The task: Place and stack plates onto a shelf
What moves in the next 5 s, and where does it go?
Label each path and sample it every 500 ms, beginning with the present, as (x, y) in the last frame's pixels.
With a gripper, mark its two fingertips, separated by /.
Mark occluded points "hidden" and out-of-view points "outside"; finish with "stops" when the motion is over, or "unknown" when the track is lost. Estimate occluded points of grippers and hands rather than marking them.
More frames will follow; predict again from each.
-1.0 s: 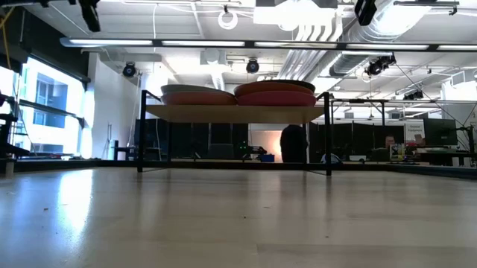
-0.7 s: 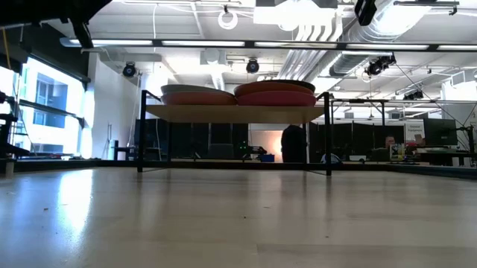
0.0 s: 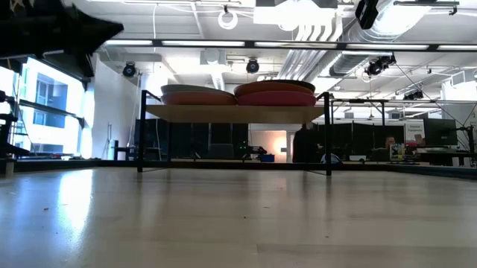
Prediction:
robot's left gripper: (123, 24)/(123, 24) (129, 67)/(129, 67) (129, 67)/(129, 67) (129, 67)/(129, 67) (129, 67)/(129, 67) (129, 68)/(129, 68) (130, 68)/(130, 68) (129, 66)/(129, 66) (129, 65)/(129, 65) (129, 65)/(129, 65) (118, 59)/(118, 59)
robot's right gripper: outside outside outside outside (377, 23)/(377, 23) (383, 34)/(383, 34) (370, 70)/(370, 70) stops

